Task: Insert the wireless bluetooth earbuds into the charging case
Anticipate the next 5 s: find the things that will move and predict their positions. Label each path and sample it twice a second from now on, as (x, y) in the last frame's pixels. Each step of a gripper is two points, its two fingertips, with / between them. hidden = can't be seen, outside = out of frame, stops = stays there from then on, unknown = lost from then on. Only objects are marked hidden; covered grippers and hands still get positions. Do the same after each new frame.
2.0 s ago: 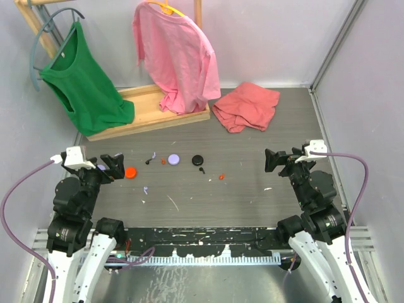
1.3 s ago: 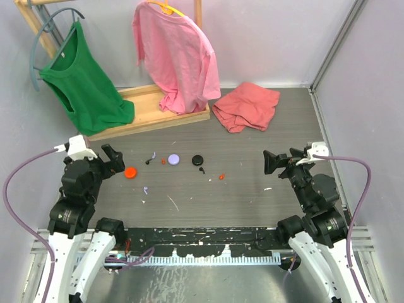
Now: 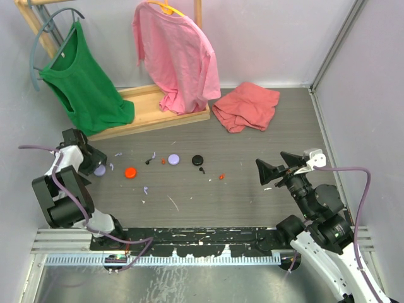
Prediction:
purple charging case: (100, 170) (100, 170) (101, 170) (113, 170) (143, 170) (163, 165) (179, 159) (188, 157) (191, 156) (192, 159) (198, 159)
robot's left gripper: (90, 183)/(103, 165) (93, 176)/(102, 164) (97, 175)/(103, 166) (111, 174)/(116, 164) (141, 172)/(145, 163) (161, 166)/(164, 158) (177, 160)/(180, 152) (185, 158)/(189, 150) (189, 157)/(192, 149) (182, 158)/(190, 147) (177, 155)/(191, 160)
robot's right gripper: (257, 159)/(280, 152) (256, 159)/(279, 152) (255, 159)/(278, 151) (250, 159)/(272, 152) (228, 166)/(246, 158) (207, 168)/(222, 157) (192, 168)/(205, 157) (187, 163)/(198, 155) (188, 157)/(192, 154) (189, 161)/(192, 157) (197, 162)/(199, 158)

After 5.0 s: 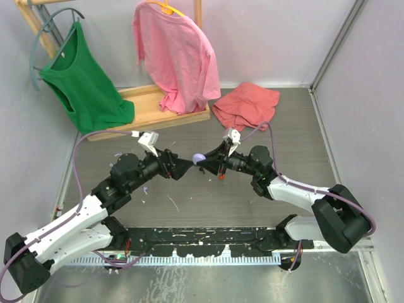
purple charging case: (199, 159) (196, 165) (196, 167) (195, 169) (194, 170) (193, 171) (193, 172) (194, 172) (196, 171) (197, 169) (198, 168)
robot's left gripper: (178, 155)/(192, 161) (189, 159)/(198, 168) (192, 163)/(196, 168) (193, 164)/(195, 168) (193, 166)/(194, 169) (190, 167)/(192, 170) (191, 169)/(192, 172) (188, 165)/(193, 173) (186, 163)/(192, 173) (190, 161)/(196, 170) (190, 161)/(196, 167)
robot's right gripper: (197, 163)/(199, 158) (194, 170)/(194, 165) (194, 174)/(194, 168) (193, 173)/(193, 168) (194, 175)/(193, 169) (194, 177)/(194, 170) (194, 178)/(194, 174) (194, 177)/(194, 172) (197, 177)/(197, 171) (197, 172)/(197, 167) (197, 174)/(198, 168)

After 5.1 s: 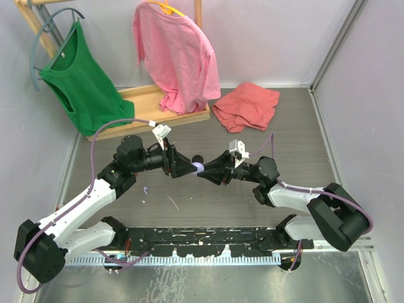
purple earbud: hidden hidden hidden hidden hidden (112, 167) (112, 167) (113, 167) (114, 168) (123, 165) (140, 155)
robot's left gripper: (190, 161)/(196, 167) (186, 155)/(194, 160) (179, 155)/(192, 160) (151, 157)/(171, 157) (114, 167)/(133, 157) (99, 166)/(112, 157) (107, 165)/(112, 162) (108, 166)/(113, 164) (112, 167)/(114, 165) (119, 165)/(121, 163) (137, 152)/(139, 151)

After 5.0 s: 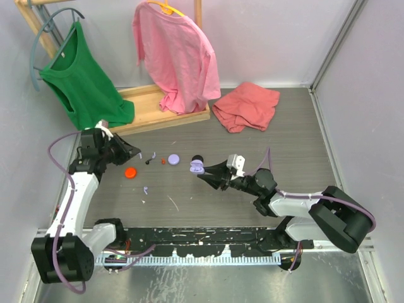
purple charging case: (197, 167) (196, 160) (195, 156) (195, 156) (195, 155) (195, 156) (196, 157) (196, 158) (197, 161) (198, 164) (199, 166)
purple earbud: (140, 155) (155, 147) (172, 150) (183, 152) (192, 154) hidden hidden hidden hidden hidden hidden
robot's left gripper: (137, 152)/(139, 151) (152, 142)/(154, 142) (169, 144)/(170, 144) (182, 147)/(183, 148) (189, 150)/(190, 150) (190, 151)/(191, 152) (183, 150)/(191, 154) (186, 149)/(196, 156) (177, 151)/(189, 156) (146, 147)/(164, 145) (119, 146)/(136, 140)
robot's right gripper: (198, 174)/(200, 169) (197, 167)/(199, 162) (195, 163)/(197, 157) (195, 163)/(197, 157) (195, 163)/(197, 157) (195, 162)/(197, 156) (195, 162)/(197, 156) (194, 167)/(196, 161) (194, 167)/(196, 161) (199, 171)/(201, 165) (200, 174)/(202, 168)

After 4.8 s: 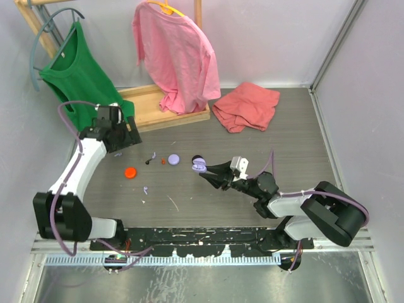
purple earbud: (118, 154) (119, 155) (119, 155) (120, 156) (120, 156) (121, 156) (121, 156) (122, 156) (123, 156) (126, 153) hidden
robot's left gripper: (123, 147)/(141, 141) (117, 150)/(134, 146) (115, 153)/(131, 148) (119, 157)/(130, 153) (117, 155)/(127, 152) (119, 154)/(125, 153) (119, 157)/(124, 155) (121, 156)/(124, 155) (122, 156)/(124, 155) (127, 150)/(129, 149) (141, 143)/(144, 143)

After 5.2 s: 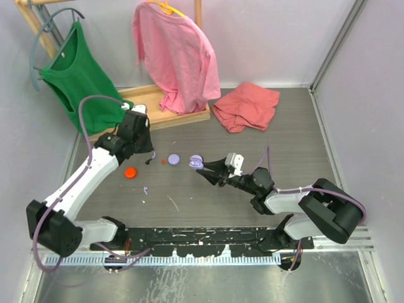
purple charging case: (196, 162) (195, 157) (196, 152) (197, 150) stops
robot's left gripper: (148, 146)/(150, 145) (165, 143)/(168, 143) (188, 148)/(191, 150) (195, 148)/(198, 149) (195, 147)/(198, 149) (196, 148)/(199, 149) (196, 149)/(199, 151) (196, 149)/(198, 151) (192, 151)/(202, 156) (184, 147)/(202, 154) (171, 144)/(193, 149)
robot's right gripper: (197, 169)/(199, 164) (195, 163)/(198, 158) (195, 159)/(198, 154) (196, 157)/(199, 152) stops

